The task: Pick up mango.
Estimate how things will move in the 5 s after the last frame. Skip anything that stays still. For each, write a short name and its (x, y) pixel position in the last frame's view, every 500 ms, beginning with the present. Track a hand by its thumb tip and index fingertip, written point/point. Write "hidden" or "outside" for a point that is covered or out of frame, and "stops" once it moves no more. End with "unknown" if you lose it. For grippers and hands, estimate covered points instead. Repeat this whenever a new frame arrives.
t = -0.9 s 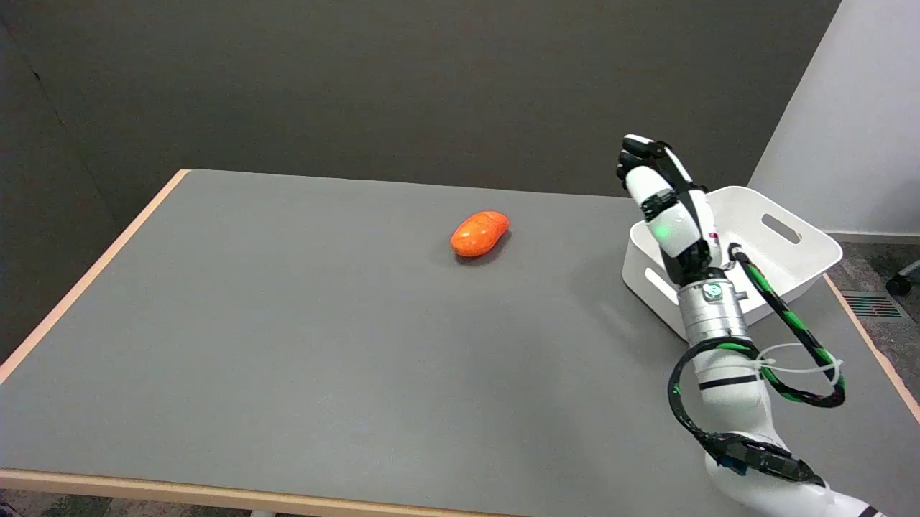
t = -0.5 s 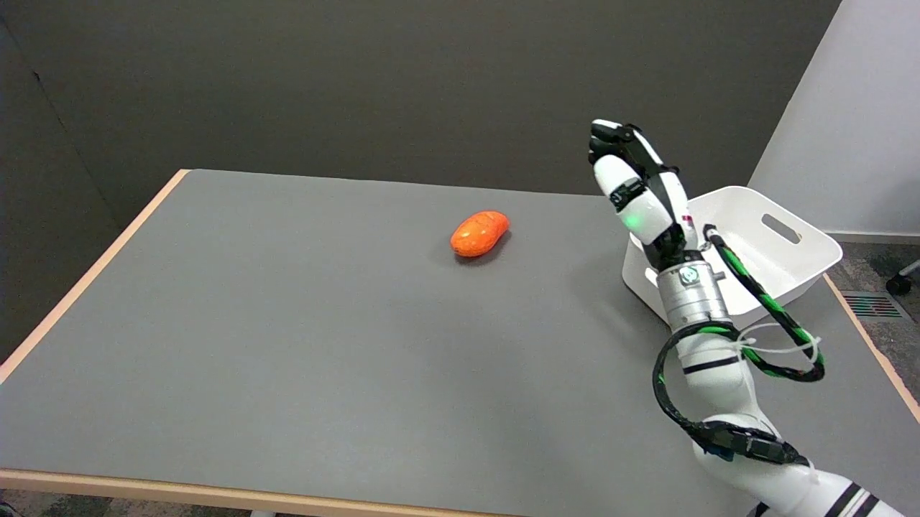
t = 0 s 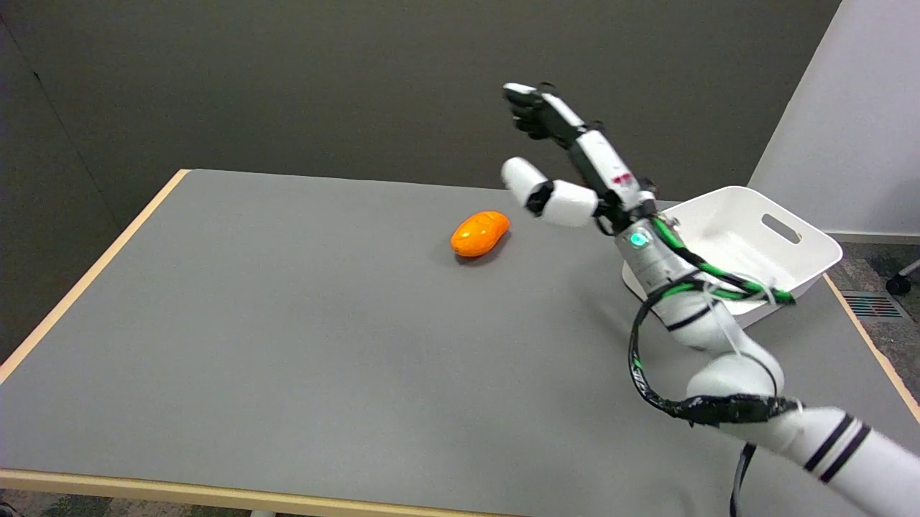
white five-fingered robot hand: (506, 169)/(505, 89) (477, 237)/(454, 150) (488, 252)/(451, 169) (511, 241)/(464, 170) (510, 258)/(457, 199) (503, 261)/(448, 209) (501, 255)/(448, 205) (499, 248)/(447, 200) (494, 253)/(442, 207) (494, 247)/(447, 209) (492, 251)/(450, 210)

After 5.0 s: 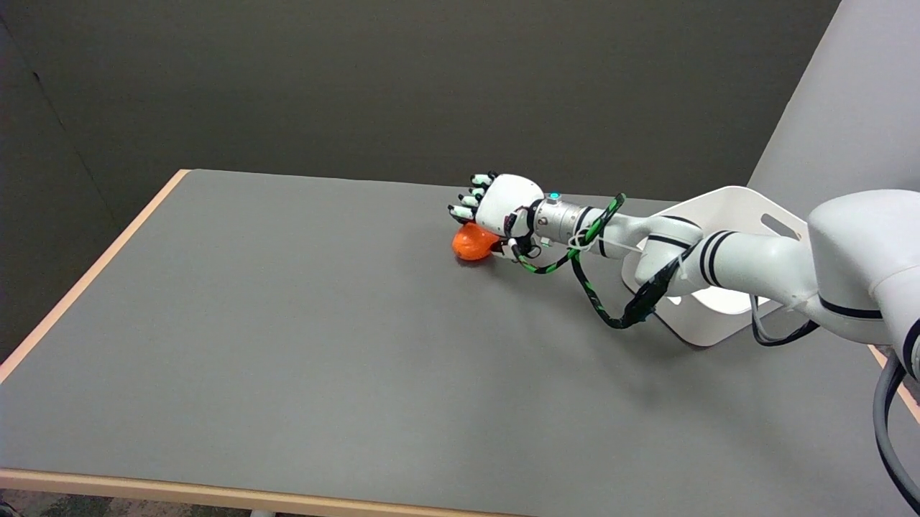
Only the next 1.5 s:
orange mango: (480, 236) (483, 237) (490, 230) (521, 169)
white five-fingered robot hand: (492, 251)/(450, 210) (496, 254)/(454, 210) (502, 248)/(464, 203) (526, 192)/(512, 138)

